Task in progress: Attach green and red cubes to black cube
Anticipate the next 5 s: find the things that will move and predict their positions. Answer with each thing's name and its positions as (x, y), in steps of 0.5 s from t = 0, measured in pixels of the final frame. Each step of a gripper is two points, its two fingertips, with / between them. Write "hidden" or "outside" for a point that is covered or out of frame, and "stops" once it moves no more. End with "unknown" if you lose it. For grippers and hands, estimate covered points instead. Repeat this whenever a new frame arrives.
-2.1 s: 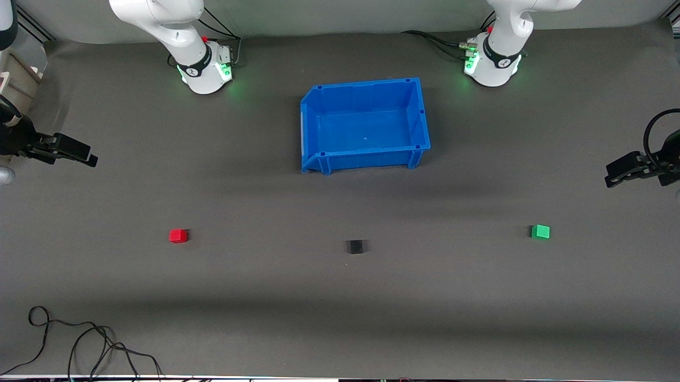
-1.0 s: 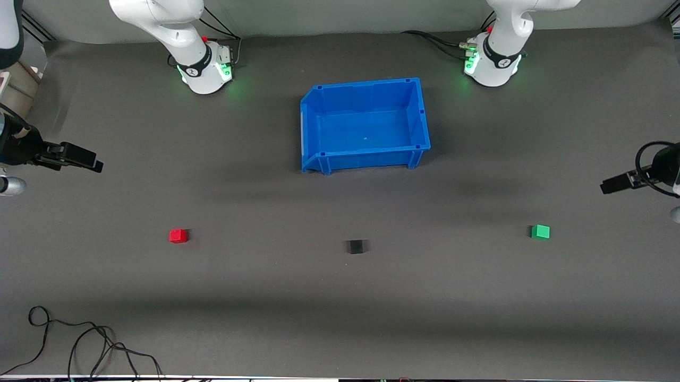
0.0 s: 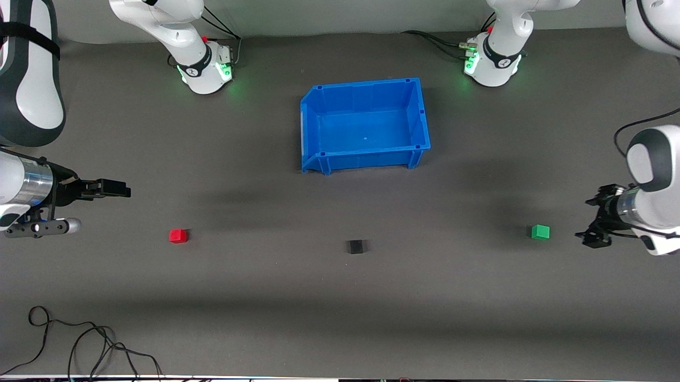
green cube: (541, 231) (541, 231) (541, 231) (541, 231) (541, 231) (540, 235) (543, 240) (553, 245) (541, 252) (530, 258) (510, 262)
robot's left gripper: (579, 235)/(588, 205) (568, 241)/(574, 212) (555, 245)/(560, 219) (552, 249)/(555, 224) (545, 248)/(548, 226) (543, 244)/(545, 233) (546, 250)/(548, 237) (557, 256)/(557, 242) (549, 262)/(547, 248) (535, 266)/(532, 253) (526, 268)/(523, 255)
robot's right gripper: (95, 196)/(129, 193) (110, 180)/(132, 203) (97, 177)/(114, 205) (109, 189)/(119, 221) (129, 221)/(131, 254) (151, 228)/(150, 258) (166, 227)/(164, 255) (172, 226)/(170, 253) (177, 224)/(175, 251) (179, 232)/(178, 245) (184, 238)/(183, 249)

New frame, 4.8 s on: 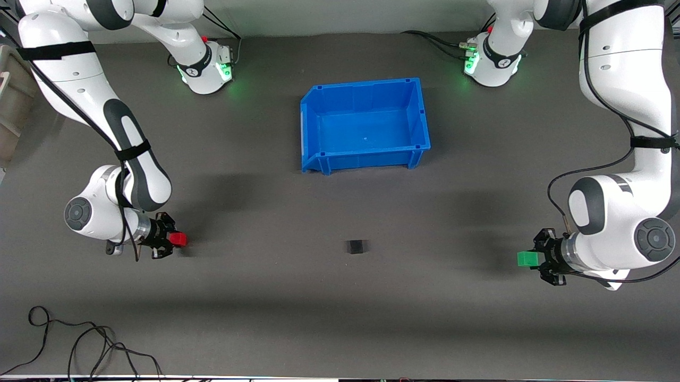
red cube: (177, 240) (182, 246) (218, 246) (263, 243) (294, 245) (318, 237) (329, 232) (335, 243) (339, 251) stops
green cube: (528, 259) (484, 265) (422, 258) (385, 253) (377, 248) (372, 243) (374, 244) (372, 244) (370, 245) stops
robot's left gripper: (533, 267)/(531, 253) (488, 272)/(484, 259) (426, 267)/(424, 255) (392, 259)/(389, 248) (384, 254)/(382, 243) (379, 250)/(377, 238) (380, 251)/(378, 239) (380, 251)/(378, 240) (376, 251)/(373, 240) stops
robot's right gripper: (179, 235)/(178, 246) (183, 242)/(182, 254) (220, 241)/(220, 254) (266, 238)/(265, 250) (296, 240)/(294, 252) (319, 233)/(316, 244) (329, 227)/(326, 238) (337, 244)/(334, 255) stops

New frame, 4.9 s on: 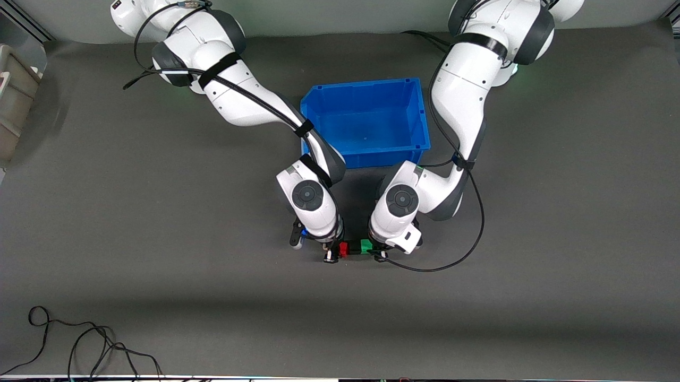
robot's left gripper: (373, 253)/(371, 241) (375, 254)/(372, 243) (374, 257)/(369, 240) (380, 265)/(376, 237) (424, 262)/(430, 231) (490, 243)/(511, 218) (542, 193)/(577, 182) (567, 175)/(609, 173) (592, 173)/(637, 169) stops
robot's right gripper: (341, 245)/(339, 256) (344, 246)/(341, 258) (349, 240)/(346, 268) (338, 239)/(336, 271) (273, 220)/(279, 256) (164, 186)/(189, 212) (83, 174)/(123, 181) (84, 180)/(123, 181) (73, 169)/(110, 170) (72, 163)/(110, 163) (79, 161)/(117, 161)

